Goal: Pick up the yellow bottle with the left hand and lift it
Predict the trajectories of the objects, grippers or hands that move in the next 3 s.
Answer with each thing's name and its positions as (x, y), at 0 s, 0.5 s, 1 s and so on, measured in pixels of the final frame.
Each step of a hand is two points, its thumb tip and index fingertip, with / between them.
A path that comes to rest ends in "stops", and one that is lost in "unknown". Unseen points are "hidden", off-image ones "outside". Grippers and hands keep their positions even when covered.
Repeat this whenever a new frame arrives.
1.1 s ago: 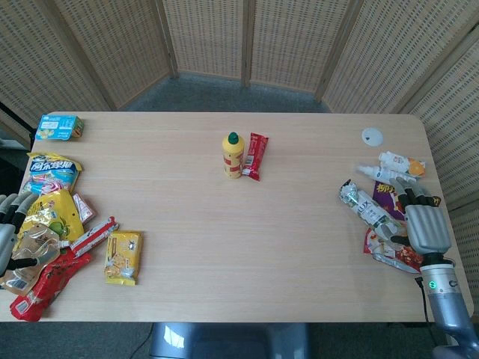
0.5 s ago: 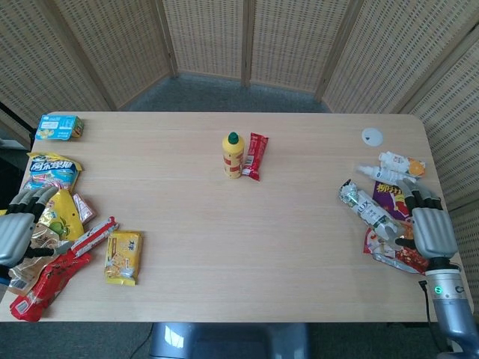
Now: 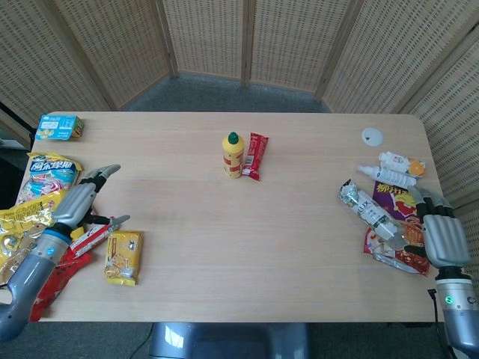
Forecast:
yellow bottle with green cap: (233, 156) (233, 156) (233, 156) (233, 156) (232, 157) (224, 153) (211, 141)
left robot hand: (129, 217)/(120, 166) (183, 196)/(174, 150) (215, 181)/(201, 141) (237, 171)/(221, 137) (236, 162)/(225, 139) (223, 156)/(213, 136) (206, 146)/(194, 123)
right robot hand: (394, 236)/(409, 187) (409, 239)/(427, 191) (430, 244)/(449, 196) (450, 247)/(474, 200) (459, 249)/(478, 203) (457, 250)/(476, 203) (439, 247)/(460, 199)

